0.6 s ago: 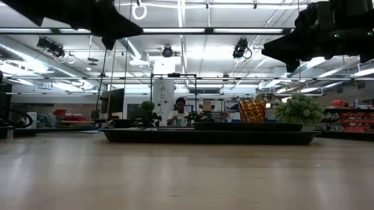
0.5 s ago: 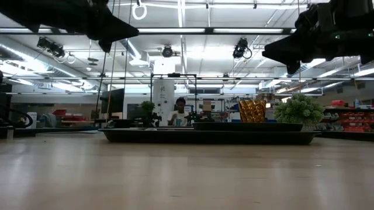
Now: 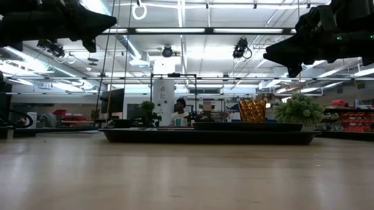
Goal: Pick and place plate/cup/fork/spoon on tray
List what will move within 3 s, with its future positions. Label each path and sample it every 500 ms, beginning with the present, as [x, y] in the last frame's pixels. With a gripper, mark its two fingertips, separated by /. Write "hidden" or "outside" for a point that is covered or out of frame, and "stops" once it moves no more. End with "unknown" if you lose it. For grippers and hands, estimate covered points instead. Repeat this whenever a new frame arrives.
robot's left gripper: [115, 20]/[115, 19] [97, 17]/[97, 16] [98, 34]/[98, 34] [99, 39]/[98, 38] stops

